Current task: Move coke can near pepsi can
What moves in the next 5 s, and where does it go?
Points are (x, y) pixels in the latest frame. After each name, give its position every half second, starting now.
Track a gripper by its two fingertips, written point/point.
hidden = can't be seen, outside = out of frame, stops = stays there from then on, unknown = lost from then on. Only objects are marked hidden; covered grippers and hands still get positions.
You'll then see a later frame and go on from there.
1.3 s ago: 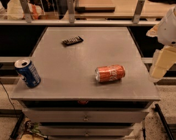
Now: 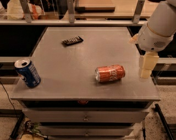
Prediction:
red Coca-Cola can: (110, 74) (110, 74) (110, 74) (110, 74) (110, 74) (110, 71) (113, 65) (112, 65) (104, 66) (86, 69) (82, 69)
robot gripper: (129, 42)/(143, 81) (123, 44)/(137, 81) (117, 46)/(132, 82) (110, 53)/(122, 85) (108, 66)/(113, 81) (108, 63)/(112, 77) (111, 57)/(115, 72) (109, 57)/(114, 72) (100, 57)/(108, 72) (82, 59)/(93, 76) (78, 59)/(89, 76)

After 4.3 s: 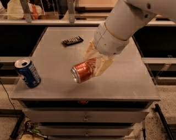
red Coca-Cola can: (88, 69) (84, 69) (75, 69) (66, 69) (60, 69) (55, 70) (51, 72) (47, 73) (46, 75) stops
blue Pepsi can: (28, 73) (28, 73) (28, 73) (28, 73) (28, 73) (27, 73) (25, 73) (23, 73) (22, 73) stops
robot gripper: (84, 59)/(94, 76) (80, 59)/(90, 76) (71, 60)/(82, 75) (62, 60)/(73, 75) (56, 61)/(67, 75) (51, 61)/(62, 75) (47, 63)/(58, 77) (43, 64)/(54, 78) (37, 59)/(58, 82) (35, 51)/(66, 85) (39, 47)/(69, 81)

